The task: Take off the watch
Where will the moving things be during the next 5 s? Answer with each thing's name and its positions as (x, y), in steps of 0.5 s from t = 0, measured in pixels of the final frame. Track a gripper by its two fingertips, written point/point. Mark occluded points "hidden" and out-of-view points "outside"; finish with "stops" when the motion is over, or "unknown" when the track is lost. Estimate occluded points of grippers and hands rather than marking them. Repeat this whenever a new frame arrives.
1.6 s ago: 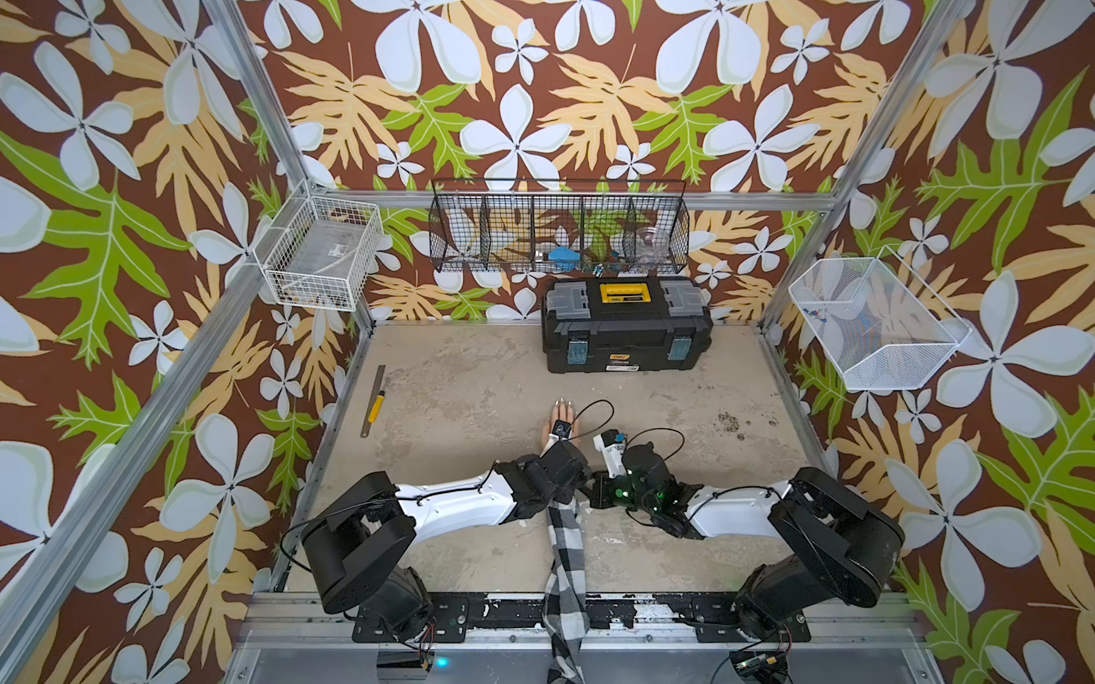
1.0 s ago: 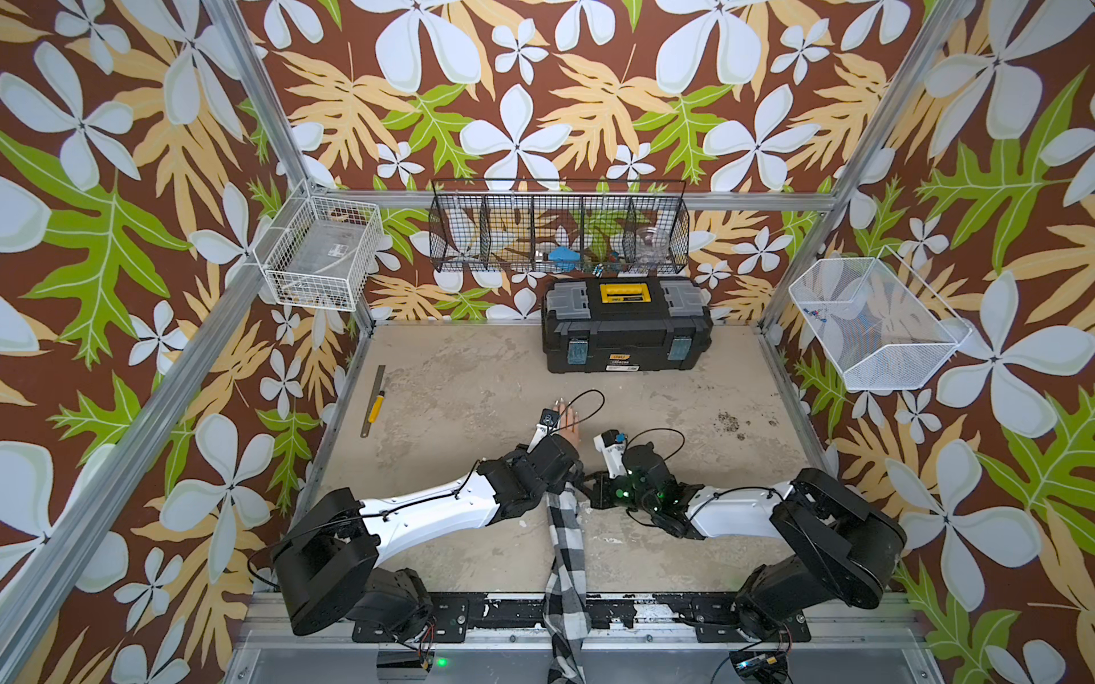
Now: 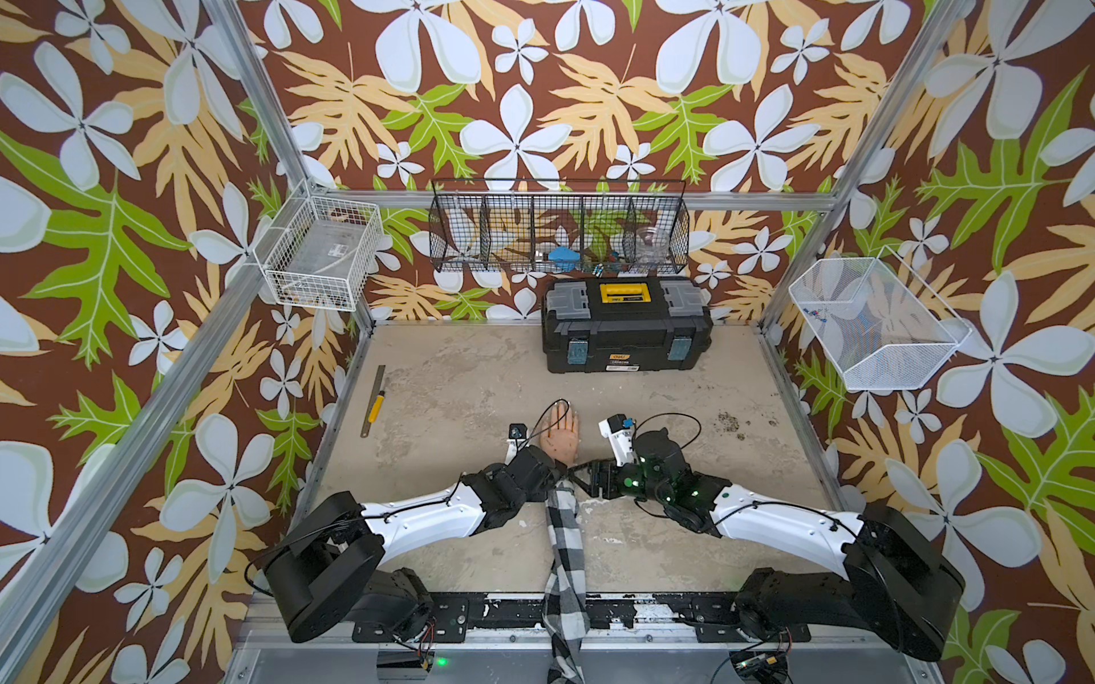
robot's right gripper: (568, 472)/(587, 470) (567, 480)/(580, 485) (561, 477)/(572, 483) (556, 472)/(566, 478) (557, 463)/(565, 470) (563, 472)/(572, 481) (561, 466)/(569, 474) (563, 469)/(571, 477) (559, 467)/(566, 475) (555, 461)/(558, 469) (568, 457)/(573, 466)

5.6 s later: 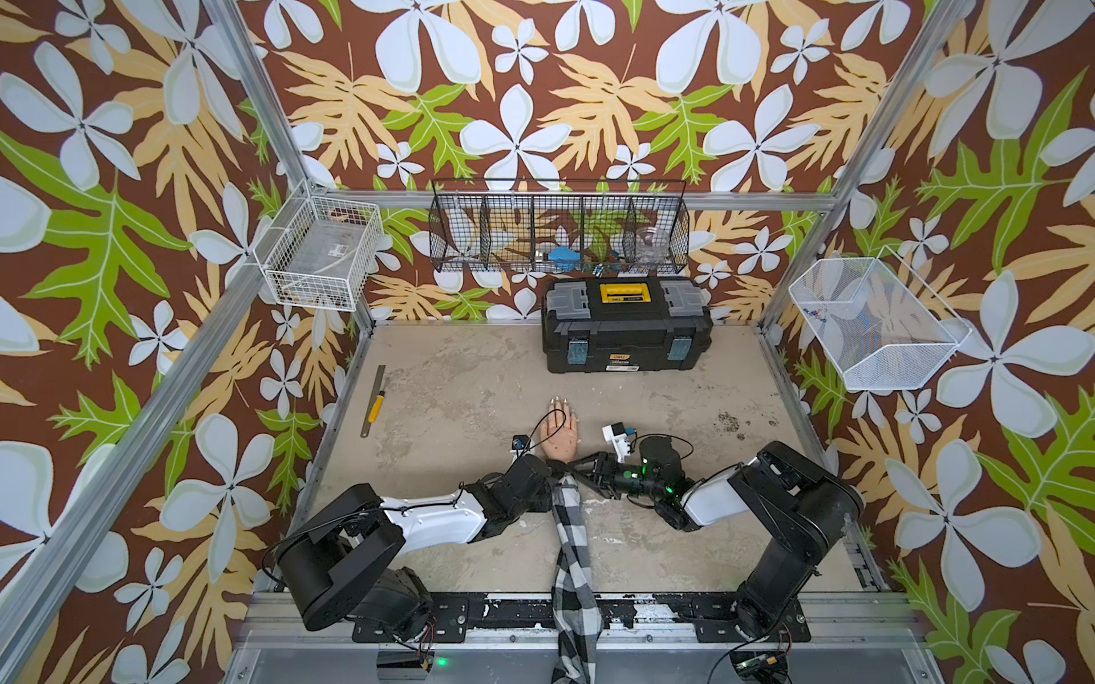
robot's left gripper: (528, 485)/(552, 486) (528, 485)/(552, 485) (528, 485)/(552, 485) (529, 484)/(553, 485) (530, 484)/(554, 484) (529, 485)/(553, 485) (529, 486)/(552, 486) (529, 485)/(553, 486) (530, 484)/(553, 485) (534, 459)/(559, 458) (538, 466)/(563, 466)
robot's right gripper: (567, 466)/(574, 475) (565, 464)/(571, 472) (565, 465)/(571, 473) (560, 459)/(565, 467) (565, 449)/(570, 457) (570, 464)/(577, 472) (561, 461)/(568, 468) (555, 461)/(561, 469) (560, 452)/(565, 460) (585, 455)/(598, 456) (576, 467)/(587, 469)

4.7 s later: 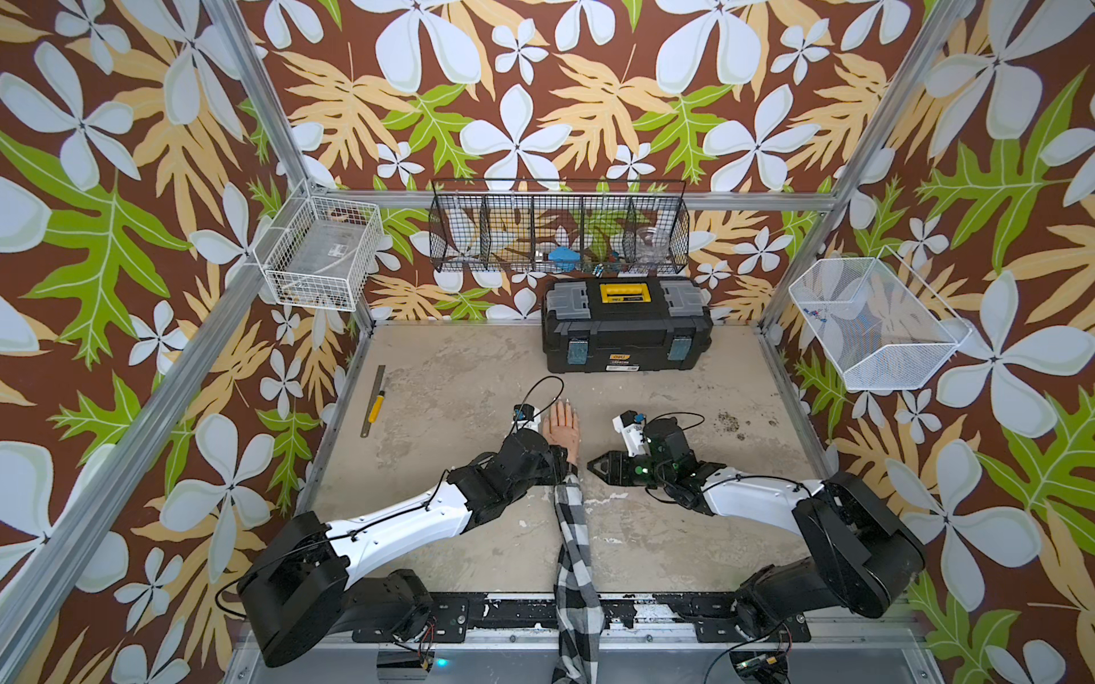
robot's left gripper: (542, 453)/(567, 452) (533, 475)/(558, 475) (532, 469)/(556, 469) (533, 463)/(553, 459) (547, 465)/(561, 461) (549, 463)/(555, 461) stops
robot's right gripper: (587, 466)/(600, 467) (572, 464)/(581, 468) (564, 464)/(573, 469) (564, 465)/(573, 470) (564, 464)/(573, 469) (564, 465)/(573, 470) (562, 462)/(569, 468) (554, 458)/(561, 464) (566, 441)/(575, 443) (583, 469)/(595, 466) (575, 467)/(586, 465)

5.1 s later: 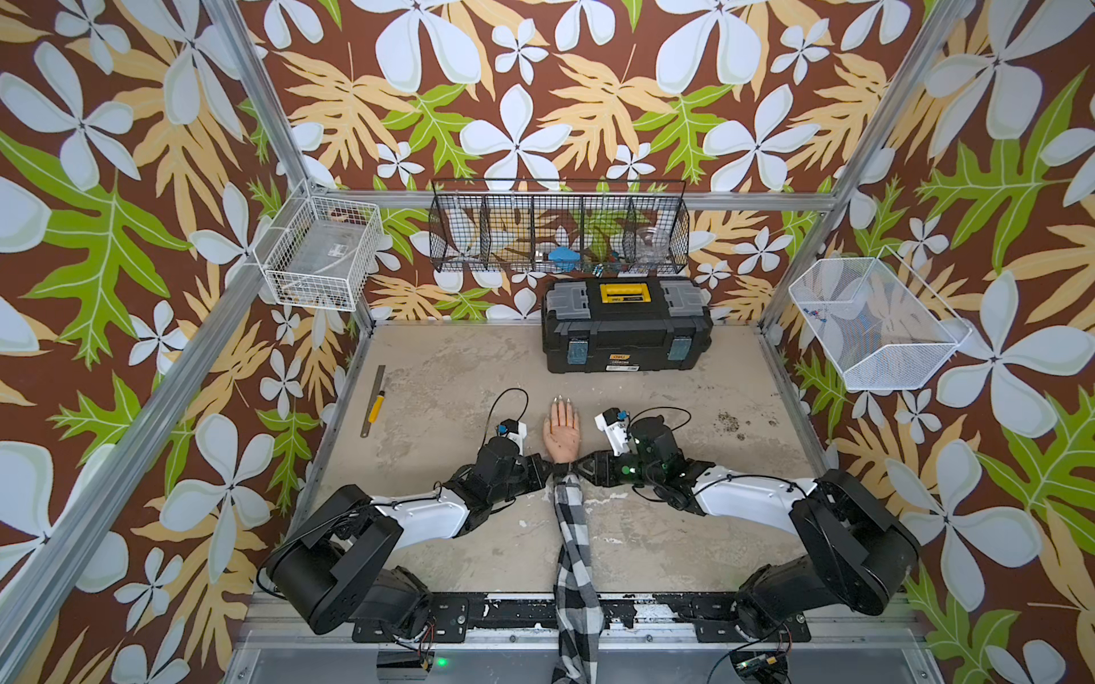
robot's left gripper: (552, 467)/(553, 466) (553, 466)/(554, 466) (555, 461)/(556, 461) (542, 476)/(554, 472) (541, 477)/(553, 472) (539, 471)/(552, 466) (544, 488)/(561, 484) (555, 496)/(571, 492) stops
robot's right gripper: (572, 466)/(583, 465) (560, 468)/(570, 469) (556, 467)/(564, 469) (549, 465)/(557, 467) (554, 451)/(563, 450) (581, 468)/(598, 459) (575, 473)/(589, 461) (570, 473)/(582, 459) (563, 474)/(574, 460) stops

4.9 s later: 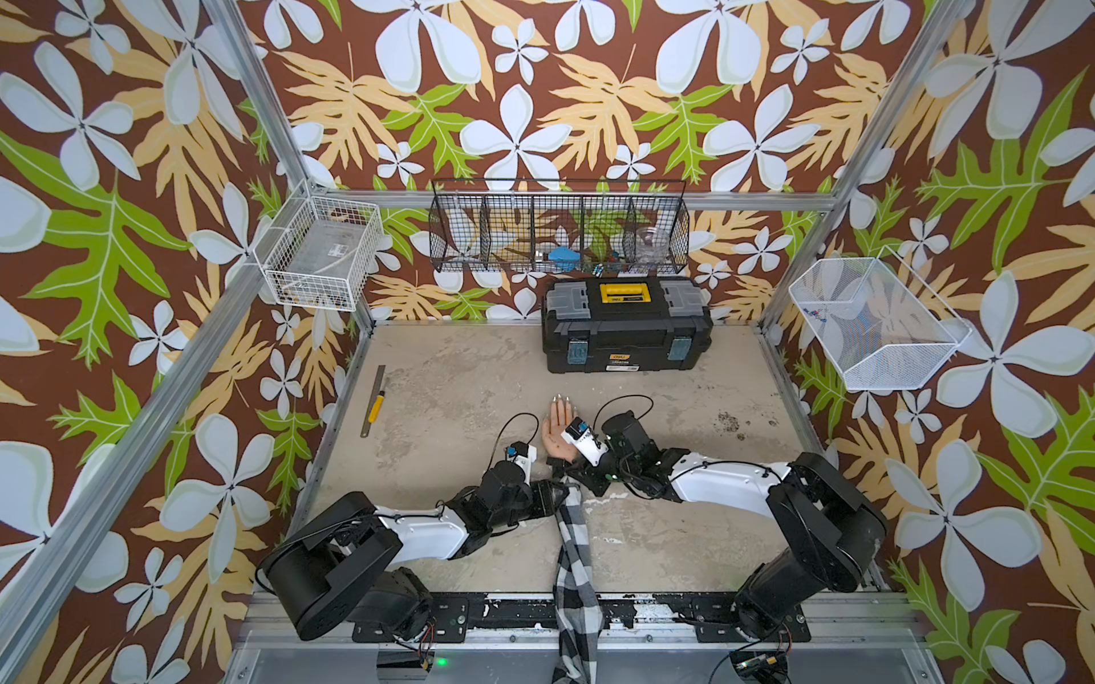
black wristwatch: (559, 467) (565, 467) (566, 467) (563, 465) (565, 468) (572, 467) (587, 471) (613, 466) (652, 458) (672, 466) (674, 470)
robot's left gripper: (553, 494)/(567, 491) (554, 494)/(568, 491) (555, 493)/(569, 490) (555, 494)/(568, 491) (555, 493)/(568, 490) (555, 493)/(568, 490) (553, 494)/(567, 490) (552, 492)/(566, 489) (552, 486)/(566, 482) (545, 473)/(560, 470) (491, 427)/(523, 417)
robot's right gripper: (567, 473)/(574, 465) (581, 473)/(586, 469) (581, 473)/(588, 467) (573, 471)/(580, 465) (580, 470)/(581, 469) (594, 469)/(595, 468) (594, 455)/(595, 455) (601, 443)/(602, 443) (660, 423)/(661, 423) (689, 449)/(691, 449) (690, 420)/(734, 435)

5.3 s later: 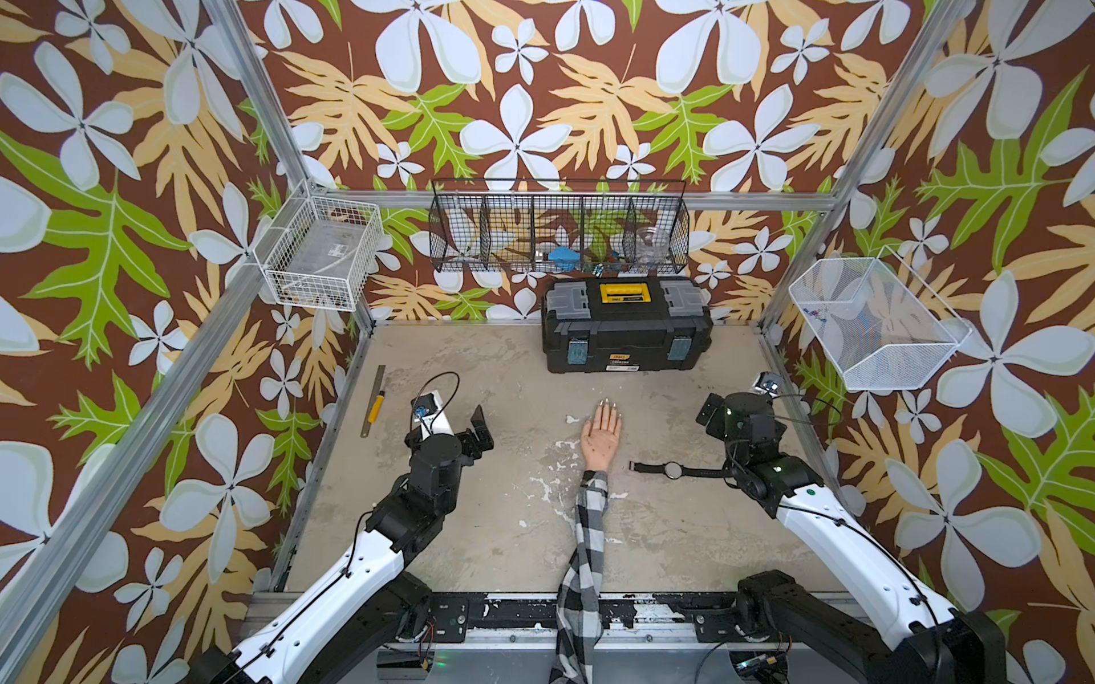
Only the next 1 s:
robot's left gripper: (435, 420)/(480, 409) (404, 434)/(449, 425) (401, 423)/(444, 414)
robot's right gripper: (714, 398)/(760, 417) (709, 425)/(754, 433) (698, 417)/(742, 421)

